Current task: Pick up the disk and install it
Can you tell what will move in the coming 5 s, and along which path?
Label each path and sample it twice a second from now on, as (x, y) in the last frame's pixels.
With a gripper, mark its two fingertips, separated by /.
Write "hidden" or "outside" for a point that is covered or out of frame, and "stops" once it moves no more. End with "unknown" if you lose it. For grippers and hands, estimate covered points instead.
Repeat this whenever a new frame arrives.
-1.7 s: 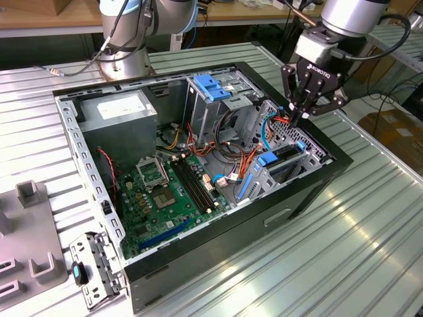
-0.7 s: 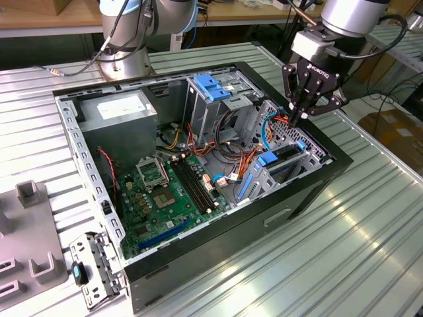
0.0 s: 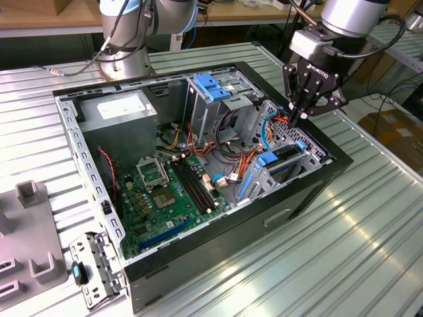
black SATA power connector: (291, 124) (290, 126) (289, 129) (288, 132) (287, 135) (286, 138) (285, 139) (286, 142) stops
gripper: (294, 120)/(296, 122) (295, 123)/(297, 125) (293, 125)/(296, 128) (292, 128)/(295, 130) (290, 132)/(293, 134) (290, 135)/(292, 137) (289, 136)/(291, 139) (290, 138)/(292, 141) stops

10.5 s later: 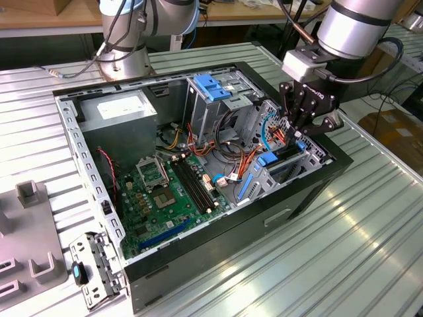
gripper: (291, 139)/(291, 139) (293, 135)/(293, 135) (294, 133)/(294, 133) (294, 132)/(294, 133) (296, 129)/(296, 129) (299, 123)/(300, 123) (300, 120)/(300, 121) (302, 116)/(303, 116) (299, 113)/(299, 113) (292, 109)/(292, 110) (290, 107)/(290, 108)

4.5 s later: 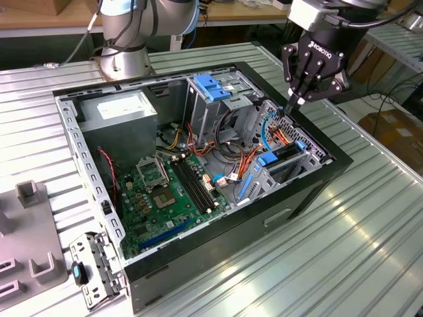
gripper: (292, 109)/(292, 110) (290, 107)/(290, 108) (289, 107)/(290, 108) (289, 107)/(290, 108) (289, 107)/(290, 108) (285, 104)/(288, 106) (279, 102)/(285, 106) (273, 100)/(284, 109) (271, 106)/(281, 115) (273, 111)/(278, 115) (276, 114)/(276, 114)

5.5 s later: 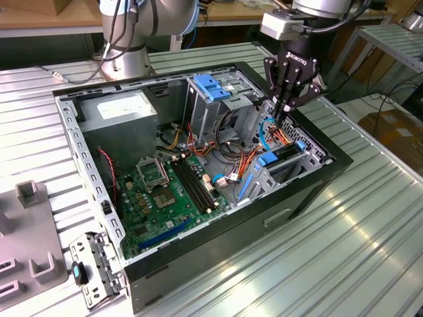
blue SATA cable connector: (277, 122) (278, 124) (278, 126) (278, 127) (279, 128) (280, 131) (282, 133) (282, 138) (282, 143) stops
gripper: (280, 117)/(280, 117) (281, 120)/(284, 122) (281, 122)/(284, 124) (280, 122)/(286, 126) (282, 125)/(284, 127) (284, 129)/(287, 131) (284, 131)/(286, 133) (285, 137)/(287, 139) (286, 141)/(288, 143) stops

